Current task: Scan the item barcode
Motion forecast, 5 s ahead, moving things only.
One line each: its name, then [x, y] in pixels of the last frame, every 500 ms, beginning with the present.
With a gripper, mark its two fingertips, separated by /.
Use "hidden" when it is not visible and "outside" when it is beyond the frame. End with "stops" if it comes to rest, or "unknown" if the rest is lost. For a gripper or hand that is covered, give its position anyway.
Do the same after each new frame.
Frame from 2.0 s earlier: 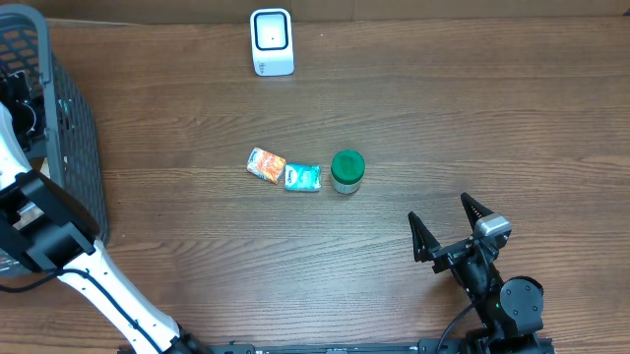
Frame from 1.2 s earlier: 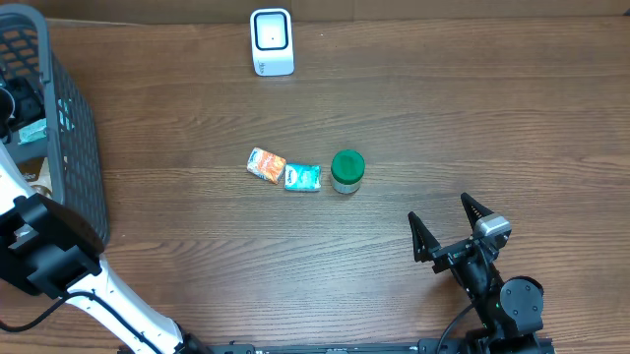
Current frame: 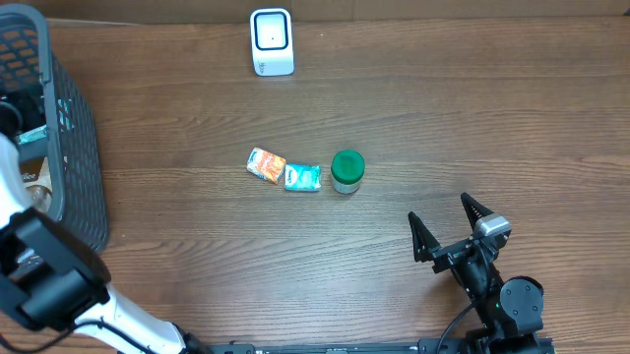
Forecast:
teal wipes packet: [39, 124] hidden hidden hidden hidden hidden [224, 139] [256, 193] [263, 204] stops
robot's left gripper: outside/[45, 100] [24, 127]/[68, 112] [48, 126]/[59, 123] [49, 136]/[51, 135] outside [44, 95]/[46, 95] [242, 165]/[243, 165] [259, 199]/[277, 201] [245, 164]/[282, 167] outside/[53, 90] outside

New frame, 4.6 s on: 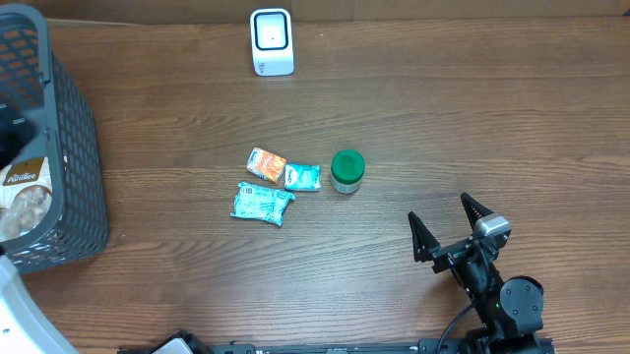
beige and brown snack pouch: [24, 201] [24, 201] [24, 201] [24, 201] [24, 201] [32, 169] [46, 117] [60, 65] [152, 94] [203, 125] [212, 144]
robot's left gripper: outside outside outside/[30, 165] [11, 218]/[55, 190] [25, 216]/[50, 201] [32, 208]/[34, 207] outside outside/[0, 23] [186, 76]/[186, 76] [206, 132]/[206, 132] [199, 159]/[227, 155]

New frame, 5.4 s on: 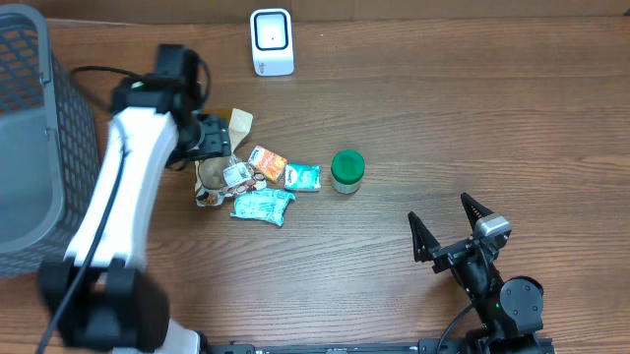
grey plastic basket: [45, 144] [42, 147] [38, 151] [35, 153] stops
robot's left gripper: [186, 157]/[223, 150] [91, 191]/[136, 170] [56, 205]/[102, 180] [40, 198]/[92, 170] [98, 165]/[146, 146] [132, 147]/[184, 136] stops
robot's right gripper: [413, 214]/[459, 195] [413, 214]/[459, 195] [413, 214]/[459, 195] [413, 214]/[459, 195] [413, 214]/[459, 195] [414, 213]/[461, 195] [409, 218]/[454, 196] [415, 207]/[463, 180] [402, 155]/[450, 137] [353, 131]/[390, 125] [337, 138]/[380, 143]

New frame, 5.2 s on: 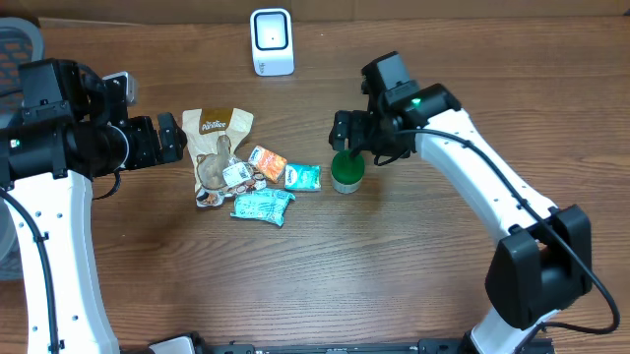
white jar with green lid: [346, 171] [346, 171] [348, 171] [352, 172] [350, 165] [348, 162] [346, 158] [355, 161] [363, 164] [368, 165] [368, 165]
robot's right gripper: [334, 143]/[377, 146] [329, 164]/[366, 164] [338, 167]/[365, 167] [341, 174]/[363, 160] [346, 176]/[351, 151] [351, 181]/[350, 155] [337, 159]/[360, 149] [343, 152]/[366, 164] [360, 156]/[384, 169] [344, 146]/[390, 139] [351, 168]/[381, 139]

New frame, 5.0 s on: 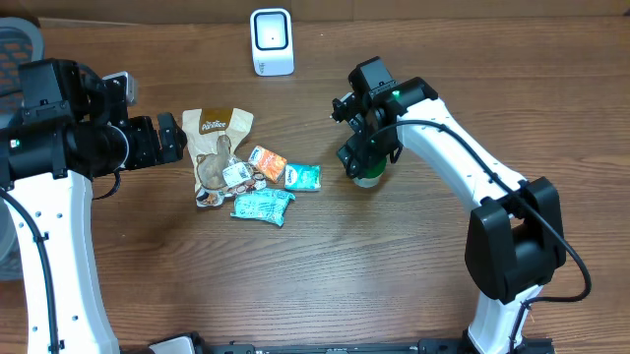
white jar with green lid: [368, 165] [367, 165] [362, 165] [361, 164] [361, 164] [361, 162] [359, 161] [355, 161] stops
robot's right gripper: [351, 168]/[381, 139] [357, 162]/[376, 151] [348, 150]/[380, 169] [340, 136]/[385, 139] [350, 169]/[383, 142] [355, 163]/[373, 150] [345, 151]/[375, 164] [339, 133]/[384, 144] [344, 149]/[381, 124] [339, 169]/[367, 139] [348, 167]/[365, 149]

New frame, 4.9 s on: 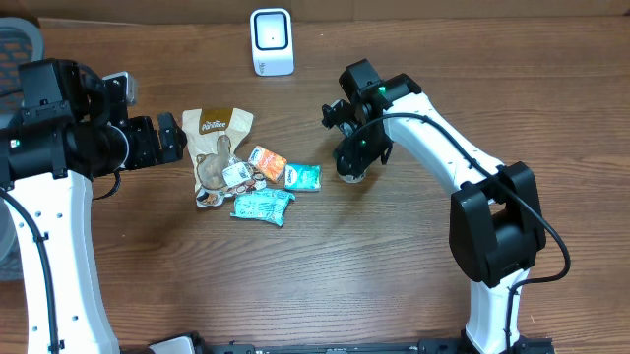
white jar with green lid: [352, 161] [354, 159] [354, 160] [354, 160] [358, 159] [342, 145] [342, 113] [339, 89] [314, 64] [287, 26] [286, 16]
robot's right gripper: [346, 170]/[365, 149] [349, 166]/[376, 163] [331, 154]/[375, 162] [334, 156]/[373, 147] [348, 160]/[374, 152] [336, 145]/[360, 141] [347, 91]/[358, 92] [352, 87]/[359, 85] [310, 78]/[331, 64] [280, 32]/[299, 9] [277, 23]/[291, 0]

